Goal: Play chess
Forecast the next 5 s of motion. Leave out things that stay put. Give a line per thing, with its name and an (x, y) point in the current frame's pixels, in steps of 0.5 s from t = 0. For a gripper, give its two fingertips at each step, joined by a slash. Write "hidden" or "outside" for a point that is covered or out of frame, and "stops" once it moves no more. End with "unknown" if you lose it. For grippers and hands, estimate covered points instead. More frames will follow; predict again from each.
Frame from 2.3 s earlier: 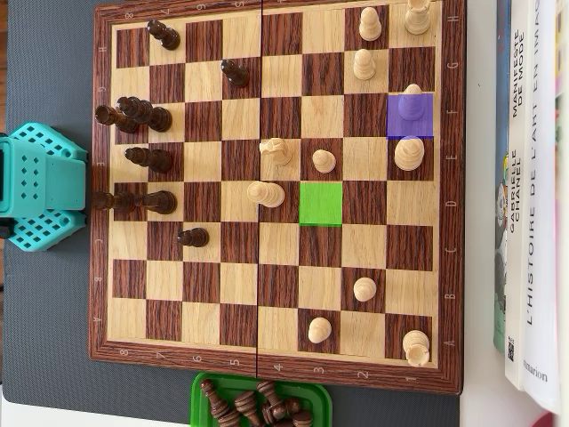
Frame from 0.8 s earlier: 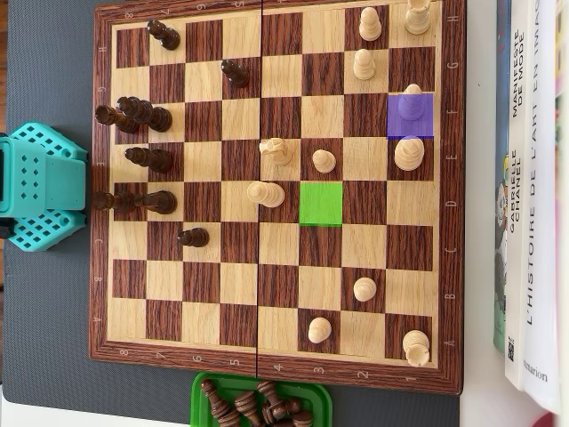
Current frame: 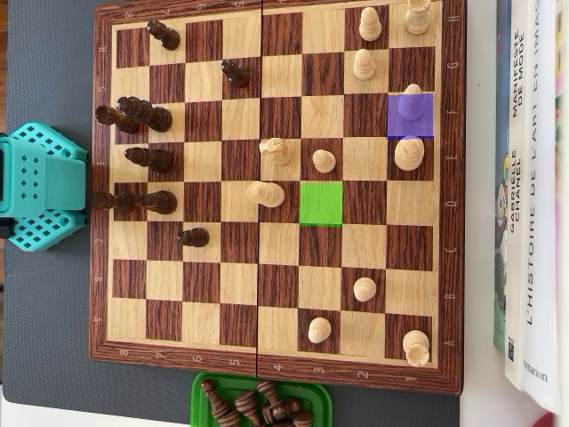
gripper: outside outside outside outside outside outside outside outside outside (186, 74)/(187, 91) (241, 71)/(242, 86)

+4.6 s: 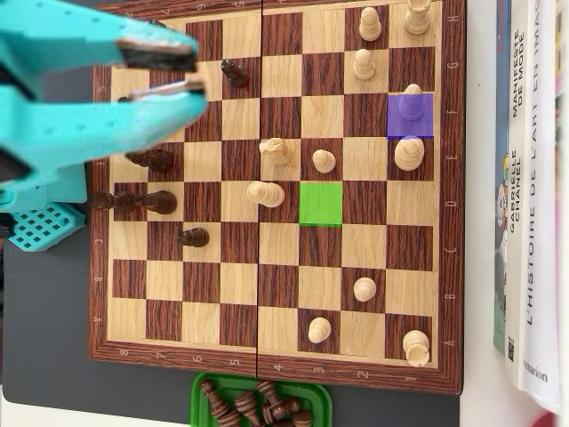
gripper: (211, 66)/(212, 82) (241, 71)/(242, 86) (264, 81)/(266, 95) (266, 82)/(268, 95) (277, 85)/(279, 98) (308, 73)/(311, 86) (342, 46)/(345, 58) (375, 51)/(377, 63) (415, 50)/(416, 62) (419, 64)/(420, 91) (434, 75)/(435, 101)

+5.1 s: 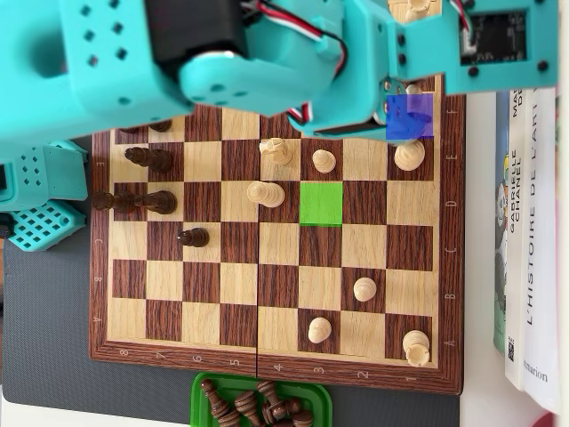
white chess bishop: (412, 102) (412, 102) (412, 101) (413, 97) (410, 91) (377, 91) hidden hidden hidden hidden hidden
gripper: (433, 81)/(433, 107) (429, 84)/(429, 109) (428, 85)/(428, 93) (428, 85)/(428, 92) (431, 75)/(431, 83) (398, 75)/(398, 83) (360, 92)/(360, 100) (338, 143)/(337, 151) (314, 193)/(313, 201) (308, 190)/(307, 196) (318, 186)/(317, 192)

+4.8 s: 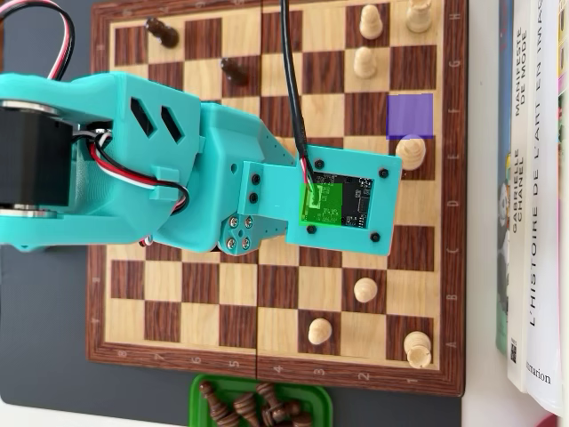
gripper: (309, 190)/(308, 197) (325, 183)/(324, 190) (328, 193)/(327, 200) (327, 193)/(326, 200) (328, 193)/(326, 208) (328, 189)/(326, 207) (331, 181)/(328, 200) (331, 175)/(329, 197) (279, 195)/(276, 222) (236, 157)/(233, 194) outside

